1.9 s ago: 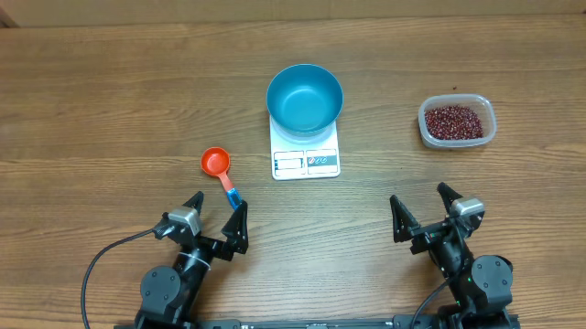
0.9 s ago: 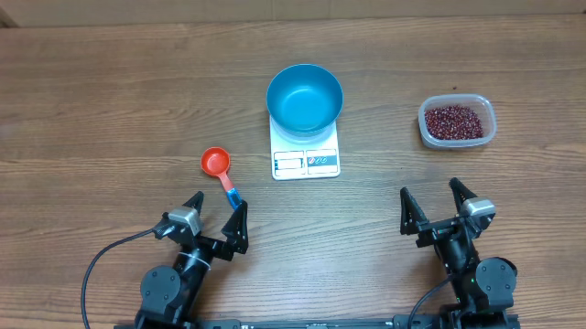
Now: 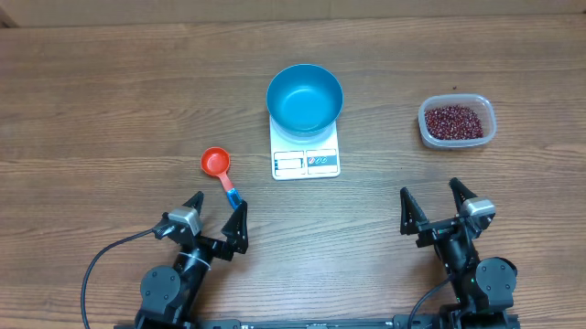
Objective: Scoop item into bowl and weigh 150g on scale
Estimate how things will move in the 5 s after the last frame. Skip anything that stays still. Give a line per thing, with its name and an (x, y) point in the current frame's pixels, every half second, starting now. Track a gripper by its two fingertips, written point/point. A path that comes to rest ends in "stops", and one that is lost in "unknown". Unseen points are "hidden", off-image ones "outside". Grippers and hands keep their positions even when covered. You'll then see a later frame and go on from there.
red scoop with blue handle: (221, 173) (221, 173) (221, 173) (221, 173) (221, 173) (221, 173) (221, 173) (224, 169) (240, 139) (275, 141) (289, 151)
robot's left gripper: (203, 193)/(244, 202) (200, 200)/(242, 207) (174, 184)/(224, 178) (199, 170)/(242, 164) (213, 185)/(246, 171) (219, 179)/(239, 170) (224, 179)/(233, 175) (228, 180)/(232, 178) (246, 144)/(251, 142) (283, 151)/(287, 148) (300, 160)/(303, 156)
robot's right gripper: (405, 190)/(450, 180) (405, 190)/(450, 180) (405, 190)/(450, 180) (405, 190)/(450, 180) (405, 190)/(450, 180) (405, 190)/(450, 180) (405, 190)/(450, 180) (405, 190)/(450, 180) (405, 190)/(450, 180) (400, 192)/(418, 190) (386, 210)/(396, 197)

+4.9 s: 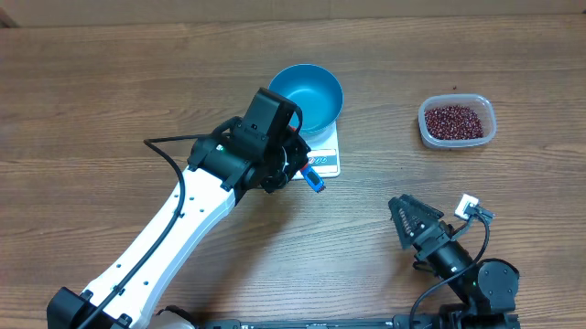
red scoop with blue handle: (289, 151) (289, 151) (289, 151) (289, 151) (287, 151) (291, 121) (303, 85) (312, 72) (319, 74) (323, 73) (326, 76)
robot's left gripper: (300, 160)/(303, 156) (299, 160)/(303, 156) (299, 159)/(302, 155) (298, 157)/(300, 154) (295, 155)/(296, 155) (294, 125)/(294, 125) (315, 85)/(315, 85) (329, 79)/(329, 79) (331, 79)/(331, 79) (339, 79)/(339, 79) (342, 81)/(342, 81)
robot's right gripper: (391, 201)/(401, 197) (378, 218)/(390, 198) (346, 202)/(362, 183) (307, 176)/(326, 165) (301, 175)/(316, 165) (314, 164)/(326, 169) (335, 141)/(336, 153) (343, 120)/(334, 126) (347, 109)/(338, 118) (343, 100)/(334, 110) (342, 97)/(335, 106)

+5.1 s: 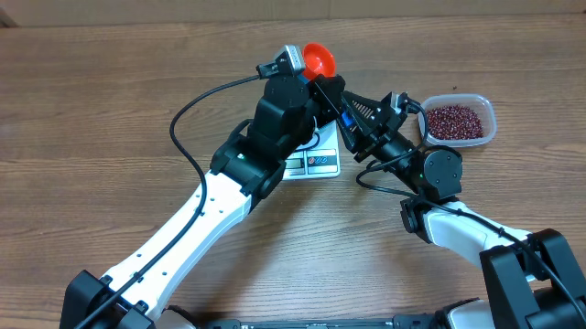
red scoop with blue handle: (328, 78) (325, 78) (344, 82) (370, 83) (394, 80) (431, 98) (450, 117) (452, 124) stops
robot's left gripper: (342, 80)/(342, 80) (338, 79)/(338, 79) (326, 88)/(367, 84) (301, 122)/(347, 129) (294, 130)/(341, 138) (280, 139)/(325, 143) (310, 161)/(311, 161) (316, 162)/(316, 162) (313, 157)/(313, 157) stops
robot's right gripper: (343, 96)/(335, 105) (340, 98)/(339, 99) (364, 100)/(364, 100) (388, 105)/(388, 105) (406, 85)/(406, 85) (438, 109)/(438, 109) (457, 141)/(457, 141) stops

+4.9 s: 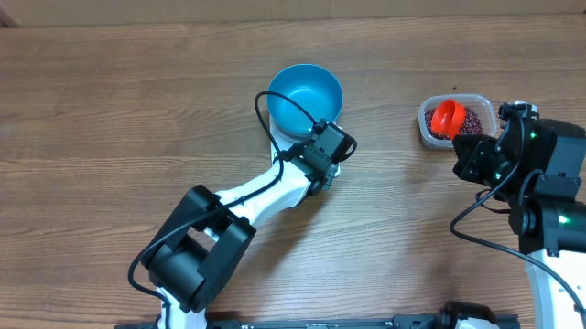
red scoop with blue handle: (452, 124) (452, 124) (452, 124) (452, 124) (452, 126) (451, 127) (451, 128) (459, 119) (472, 105) (474, 101) hidden
robot's left gripper: (311, 160)/(311, 160) (312, 158)/(313, 158) (313, 158)/(313, 158) (312, 159)/(312, 159) (308, 148)/(308, 148) (261, 142)/(261, 142) (254, 140)/(297, 163) stops
robot's right gripper: (458, 141)/(458, 141) (458, 141)/(458, 141) (458, 141)/(458, 141) (458, 141)/(458, 141) (458, 143)/(458, 143) (458, 144)/(458, 144) (457, 144)/(458, 144) (456, 146)/(456, 146) (466, 127)/(466, 127) (479, 109)/(479, 109) (475, 120)/(475, 120)

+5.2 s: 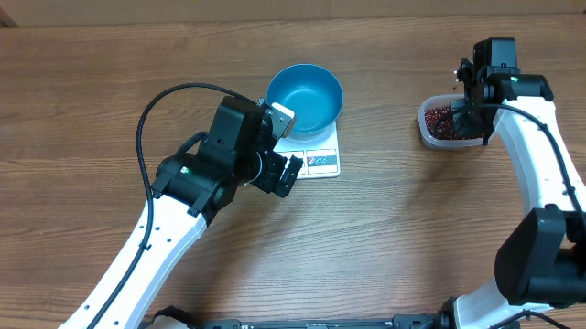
robot's right gripper: (475, 122)/(475, 122) (474, 122)/(474, 122) (473, 122)/(473, 122) (470, 122)/(470, 122) (450, 129)/(450, 129) (459, 131)/(459, 131) (459, 131)/(459, 131) (454, 131)/(454, 131) (459, 133)/(459, 133) (458, 134)/(458, 134) (474, 136)/(474, 136)

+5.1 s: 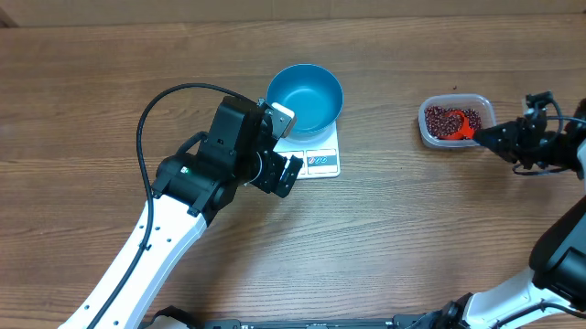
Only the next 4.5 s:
red scoop with blue handle: (462, 128) (467, 117) (466, 111) (440, 97) (366, 86) (322, 90) (325, 88) (331, 84) (332, 89) (328, 92)
robot's right gripper: (478, 136)/(478, 136) (485, 128)/(485, 128) (484, 123)/(484, 123) (459, 111)/(459, 111) (384, 92)/(384, 92) (344, 96)/(344, 96) (344, 97)/(344, 97) (353, 91)/(353, 91) (341, 103)/(341, 103) (341, 103)/(341, 103)

